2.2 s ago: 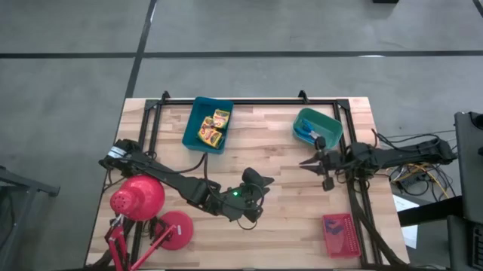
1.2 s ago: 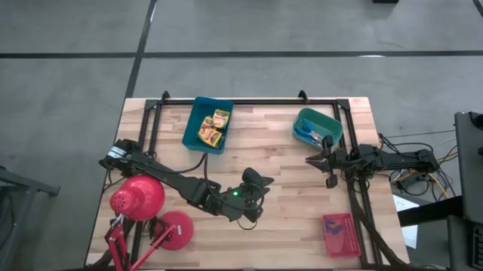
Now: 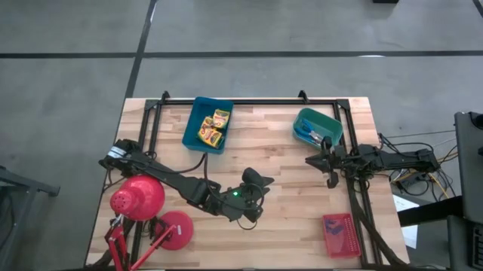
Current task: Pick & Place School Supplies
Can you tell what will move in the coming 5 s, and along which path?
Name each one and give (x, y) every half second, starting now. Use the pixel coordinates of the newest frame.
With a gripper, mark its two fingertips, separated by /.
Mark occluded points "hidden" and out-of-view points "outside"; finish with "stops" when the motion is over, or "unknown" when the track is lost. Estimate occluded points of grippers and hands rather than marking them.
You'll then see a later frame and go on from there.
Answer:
robot's left gripper: (273, 179)/(269, 188) (274, 178)/(271, 188) (281, 201)/(276, 215) (277, 217)/(266, 231) (266, 194)/(256, 208) (222, 183)/(212, 197) (202, 164)/(199, 179) (199, 165)/(197, 180) (193, 164)/(190, 178) (189, 163)/(186, 178) (189, 163)/(186, 178)

